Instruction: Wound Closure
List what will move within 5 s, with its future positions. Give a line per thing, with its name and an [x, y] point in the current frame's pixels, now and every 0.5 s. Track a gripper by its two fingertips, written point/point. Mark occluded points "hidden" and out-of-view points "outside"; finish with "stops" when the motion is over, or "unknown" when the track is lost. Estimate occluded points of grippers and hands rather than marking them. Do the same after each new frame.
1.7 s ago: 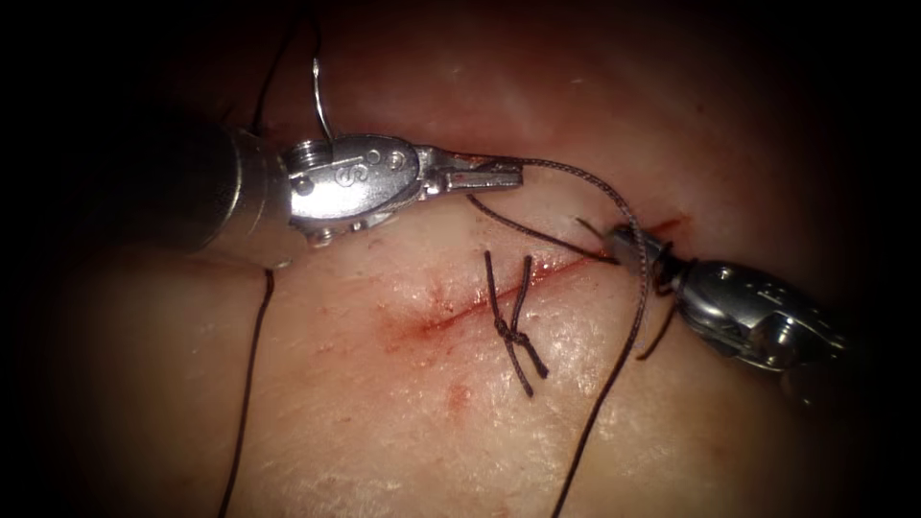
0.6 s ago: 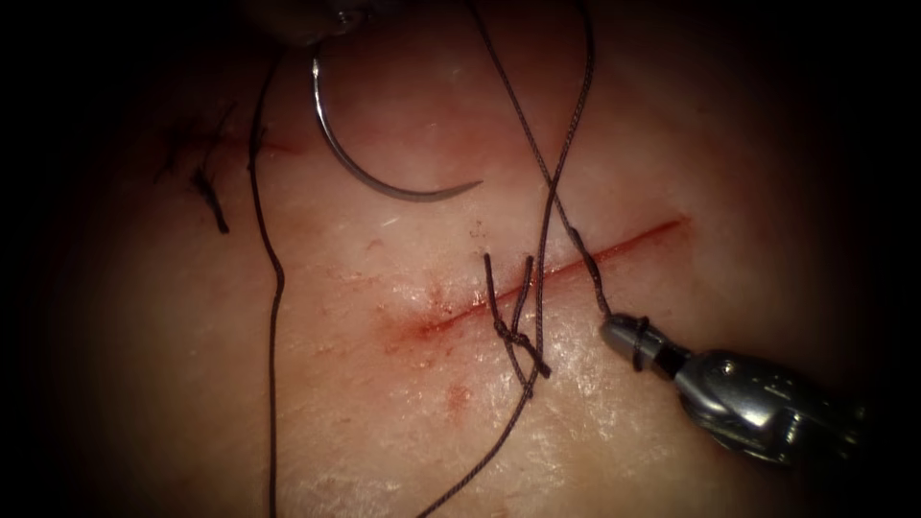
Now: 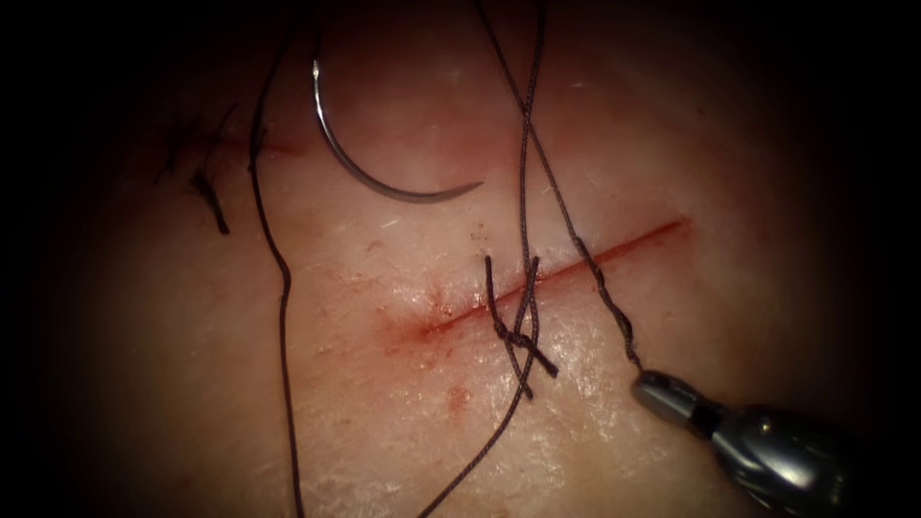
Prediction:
black suture thread: [449, 223] [452, 225] [455, 228] [458, 230] [475, 237] [492, 245] [504, 273] [515, 299] [518, 298] [506, 275] [515, 285]
left gripper: outside outside outside outside outside outside [587, 40]/[587, 62] [583, 128]/[583, 158] [597, 125]/[597, 152] [554, 46]/[556, 69] [567, 66]/[572, 90]
right gripper: [640, 376]/[633, 387] [654, 403]/[647, 415] [667, 430]/[660, 443] [681, 458]/[673, 470] outside [820, 404]/[812, 488] [718, 178]/[707, 237] [597, 132]/[593, 142] [518, 131]/[515, 142] [576, 227]/[574, 238] [548, 224]/[546, 235]

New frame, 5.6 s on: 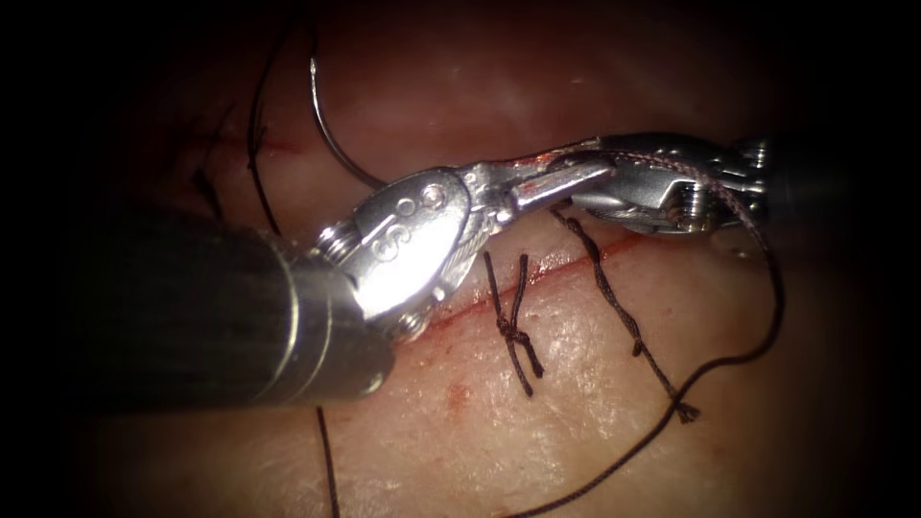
black suture thread: [538, 314] [553, 338] [539, 333] [531, 326] [532, 325] [513, 318] [486, 314] [498, 325] [495, 327] stops
left gripper: [602, 142]/[612, 168] [620, 314]/[625, 335] [590, 306]/[593, 325] [579, 279]/[580, 297] [592, 279]/[593, 297] [589, 280]/[589, 297] [606, 307]/[604, 324] [600, 302]/[599, 321] [592, 318]/[590, 336] [583, 334]/[582, 352] [595, 378]/[594, 395]
right gripper: [507, 167]/[505, 178] [489, 166]/[487, 178] [534, 204]/[535, 218] [575, 252]/[580, 265] [591, 295]/[600, 307] [584, 339]/[615, 360] [528, 388]/[613, 429] [573, 376]/[662, 397] [600, 367]/[658, 381] [627, 358]/[654, 365] [631, 313]/[640, 317]

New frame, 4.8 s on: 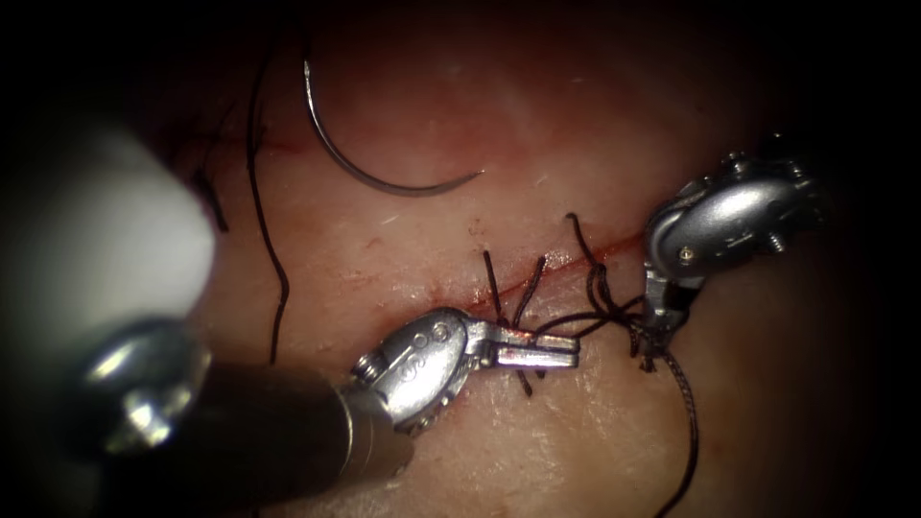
black suture thread: [489, 331] [501, 338] [497, 342] [488, 338] [480, 332] [471, 326] [476, 315] [481, 308] stops
left gripper: [578, 344]/[577, 361] [619, 429]/[619, 446] [640, 501]/[639, 507] outside outside outside outside outside outside outside outside
right gripper: [643, 353]/[652, 355] [613, 253]/[622, 258] [584, 227]/[593, 234] [568, 209]/[576, 216] [555, 187]/[562, 195] [542, 165]/[548, 174] [619, 88]/[627, 158] [705, 148]/[705, 198] [622, 192]/[619, 238] [595, 187]/[592, 225] [586, 197]/[584, 213]

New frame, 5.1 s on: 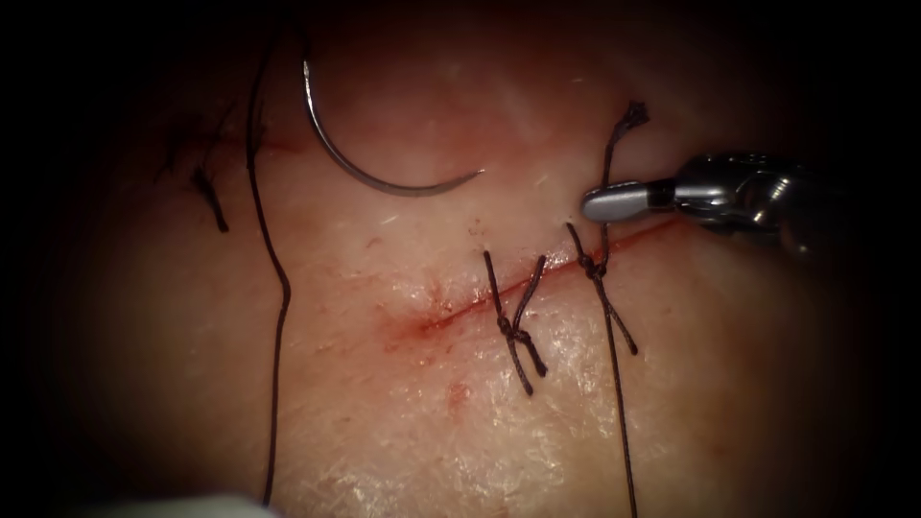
black suture thread: [478, 307] [477, 310] [472, 314] [476, 313] [481, 311] [499, 311] [526, 297] [520, 288] [511, 289] [510, 294] [513, 302]
left gripper: outside outside outside outside outside [717, 386]/[716, 411] [705, 233]/[705, 257] [660, 185]/[660, 206] [616, 209]/[615, 228] [598, 242]/[597, 261] [582, 264]/[587, 292]
right gripper: [584, 199]/[583, 210] [582, 188]/[582, 200] [564, 187]/[566, 201] [622, 184]/[624, 226] [679, 182]/[682, 250] [640, 191]/[641, 278] [546, 264]/[551, 326] [535, 282]/[543, 321] [548, 255]/[553, 286] [579, 227]/[581, 254] [615, 198]/[615, 229]

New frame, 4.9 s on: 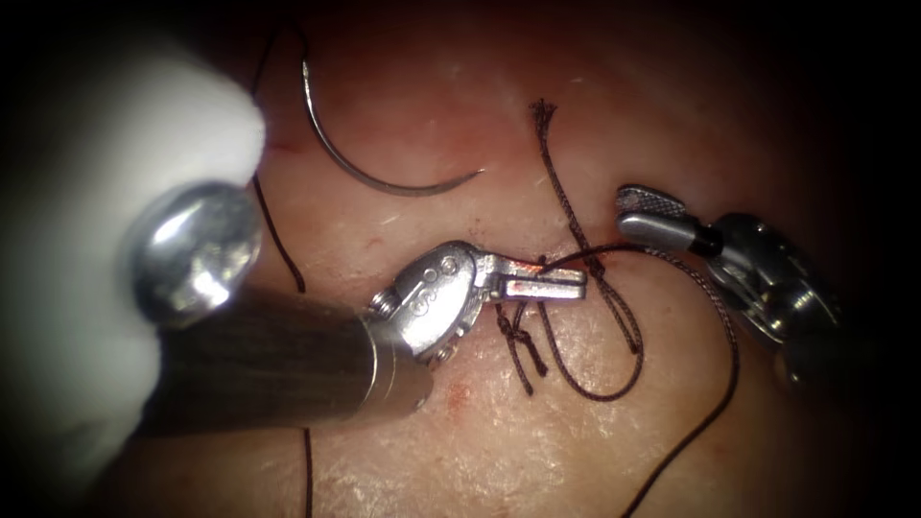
black suture thread: [512, 302] [517, 302] [523, 302] [527, 302] [527, 302] [520, 297] [525, 280] [508, 274] [497, 271] [493, 277] [495, 286]
left gripper: [584, 275]/[584, 294] [575, 219]/[596, 286] [566, 164]/[607, 278] [575, 135]/[626, 271] [661, 213]/[676, 269] [677, 221]/[679, 244] [722, 160]/[722, 184] [671, 139]/[671, 159] [623, 139]/[623, 157] [576, 194]/[580, 212] [568, 255]/[570, 274]
right gripper: [619, 194]/[620, 223] [599, 212]/[596, 251] [579, 230]/[572, 280] [563, 245]/[553, 302] [563, 246]/[553, 302] [563, 248]/[551, 302] [528, 280]/[525, 330] [517, 305]/[523, 350] [555, 246]/[558, 290] [601, 196]/[590, 225] [594, 177]/[580, 216]

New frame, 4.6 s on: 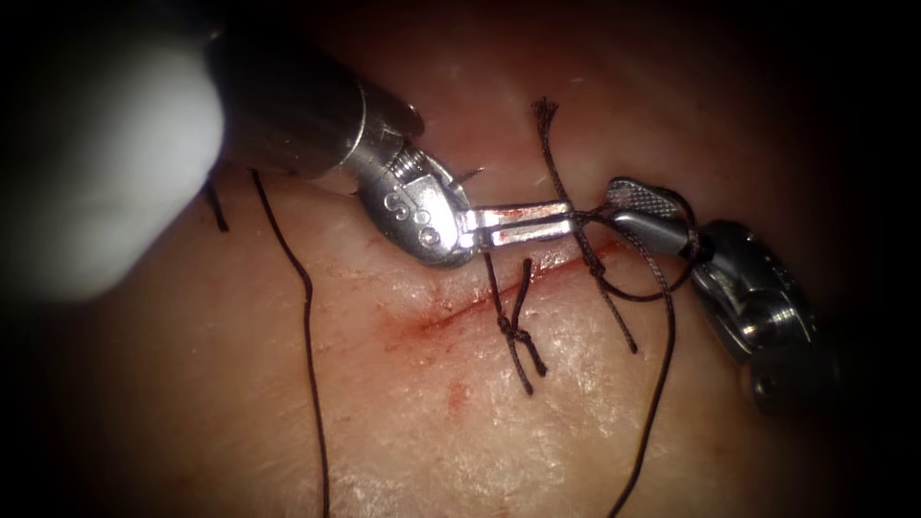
black suture thread: [492, 279] [495, 287] [497, 292] [493, 287] [486, 285] [486, 285] [486, 285] [485, 285] [482, 284] [473, 274] [465, 250]
left gripper: [567, 207]/[571, 226] [569, 267]/[570, 287] [573, 313]/[572, 332] [581, 299]/[583, 316] [572, 285]/[575, 301] [589, 286]/[592, 303] [588, 284]/[591, 300] [577, 271]/[579, 286] [555, 232]/[556, 246] [502, 107]/[503, 123] [507, 1]/[507, 16]
right gripper: [610, 187]/[596, 213] [589, 175]/[576, 217] [570, 165]/[557, 220] [556, 161]/[542, 218] [542, 151]/[515, 208] [523, 146]/[487, 199] [526, 140]/[482, 190] [529, 154]/[500, 186] [540, 191]/[535, 202] [606, 271]/[600, 281] [619, 324]/[614, 335]

